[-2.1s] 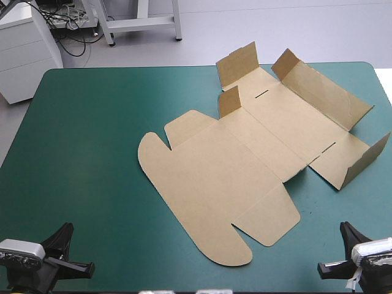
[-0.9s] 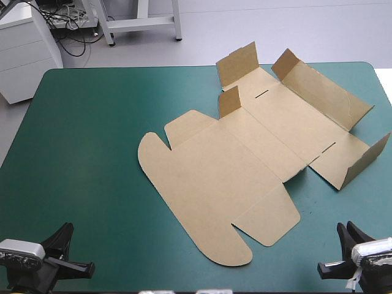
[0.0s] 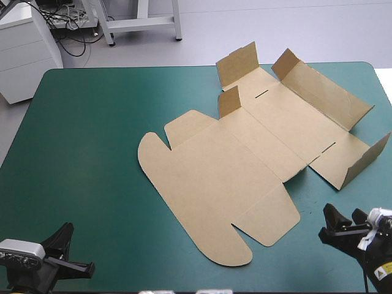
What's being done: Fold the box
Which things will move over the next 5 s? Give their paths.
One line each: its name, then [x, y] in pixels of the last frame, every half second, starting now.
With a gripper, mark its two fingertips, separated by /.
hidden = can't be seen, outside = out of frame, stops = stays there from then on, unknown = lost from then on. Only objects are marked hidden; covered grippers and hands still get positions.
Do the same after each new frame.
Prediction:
brown cardboard box: [256, 153] [256, 153] [256, 153] [250, 158] [241, 171] [233, 179] [222, 186] [209, 196] [205, 195] [209, 204] [209, 203]
right gripper: [328, 205]/[356, 209] [306, 174]/[320, 160] [296, 168]/[307, 160] [294, 171]/[302, 170] [294, 157]/[298, 158] [273, 135]/[278, 134] [244, 129]/[247, 127] [216, 132]/[218, 128] [208, 135]/[208, 132] [208, 137]/[209, 127] [212, 125]/[217, 114]

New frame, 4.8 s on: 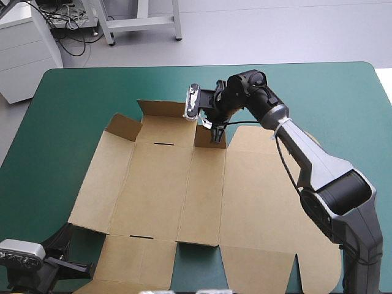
left gripper: [67, 223]/[71, 224] [67, 222]/[71, 224] [54, 217]/[85, 219] [36, 178]/[73, 179] [43, 166]/[74, 170] [57, 166]/[81, 169] [72, 173]/[91, 185] [85, 181]/[100, 193] [95, 188]/[107, 194] [97, 195]/[103, 198] [100, 193]/[104, 194]
right gripper: [208, 129]/[211, 117] [219, 118]/[230, 109] [290, 142]/[312, 134] [324, 188]/[357, 183] [329, 211]/[362, 209] [331, 225]/[355, 223] [337, 230]/[346, 228] stops

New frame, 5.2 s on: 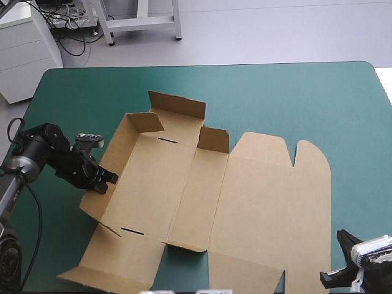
brown cardboard box: [204, 203] [186, 198] [195, 200] [209, 203] [214, 208] stops
left gripper: [101, 190]/[105, 191] [115, 141]/[118, 143] [151, 124]/[152, 127] [176, 125]/[177, 123] [185, 139]/[185, 135] stops
right gripper: [339, 231]/[344, 229] [339, 231]/[344, 229] [339, 231]/[344, 229] [339, 231]/[344, 229] [339, 231]/[344, 229] [336, 220]/[341, 218] [332, 204]/[336, 202] [328, 189]/[332, 186] [319, 159]/[323, 156] [308, 123]/[311, 120] [310, 121]/[313, 118]

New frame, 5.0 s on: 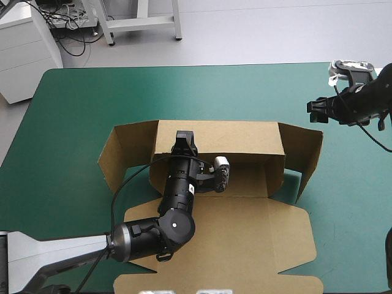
left gripper: [186, 142]/[186, 138] [186, 142]/[186, 138] [186, 142]/[186, 138] [186, 142]/[186, 138] [185, 142]/[185, 138] [185, 142]/[185, 138] [184, 142]/[184, 137] [182, 141]/[182, 136] [181, 140]/[181, 135] [183, 146]/[185, 132] [186, 152]/[189, 128]
right gripper: [311, 121]/[313, 118] [306, 135]/[309, 133] [296, 151]/[298, 148] [286, 168]/[285, 164] [277, 184]/[275, 179] [275, 179]/[273, 174] [272, 171]/[273, 167] [270, 163]/[273, 161] [267, 155]/[273, 154] [267, 151]/[273, 149] [267, 146]/[273, 145]

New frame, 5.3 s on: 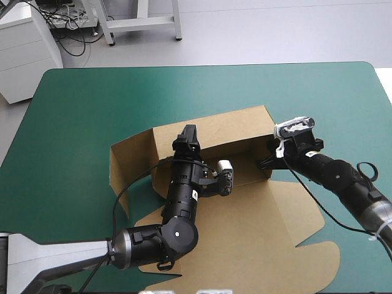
brown cardboard box: [221, 204] [218, 199] [216, 194] [215, 192] [214, 193] [215, 190] [217, 205] [217, 202] [217, 202] [213, 198] [212, 197]
left gripper: [188, 155]/[191, 126] [166, 143]/[170, 120] [145, 132]/[149, 114] [109, 132]/[110, 119] [61, 142]/[58, 132] [59, 141]/[55, 131] [62, 139]/[58, 129] stops
right gripper: [267, 144]/[273, 143] [264, 136]/[270, 135] [260, 128]/[267, 127] [259, 125]/[265, 124] [259, 126]/[265, 124] [265, 122]/[271, 122] [270, 138]/[275, 137] [266, 134]/[271, 133] [264, 132]/[270, 131] [265, 134]/[279, 133] [264, 121]/[286, 123]

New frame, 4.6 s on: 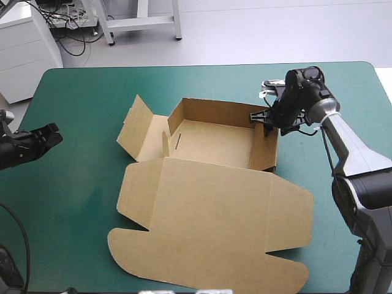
brown cardboard box: [212, 197] [212, 197] [212, 197] [212, 197] [212, 197] [213, 196] [215, 197] [211, 187] [201, 170] [198, 162] [196, 157]
left gripper: [62, 138]/[58, 129] [62, 138]/[58, 129] [63, 138]/[58, 128] [70, 137]/[65, 127] [70, 137]/[66, 127] [72, 135]/[68, 126] [71, 134]/[67, 125] [70, 135]/[67, 126] [70, 136]/[67, 127] [82, 139]/[79, 130] [98, 144]/[95, 135]
right gripper: [265, 135]/[282, 135] [263, 116]/[288, 119] [273, 95]/[302, 100] [271, 121]/[304, 127] [263, 139]/[293, 145] [266, 148]/[283, 150] [272, 149]/[280, 148] [271, 136]/[278, 135] [269, 116]/[276, 115] [268, 106]/[274, 106] [267, 100]/[273, 99]

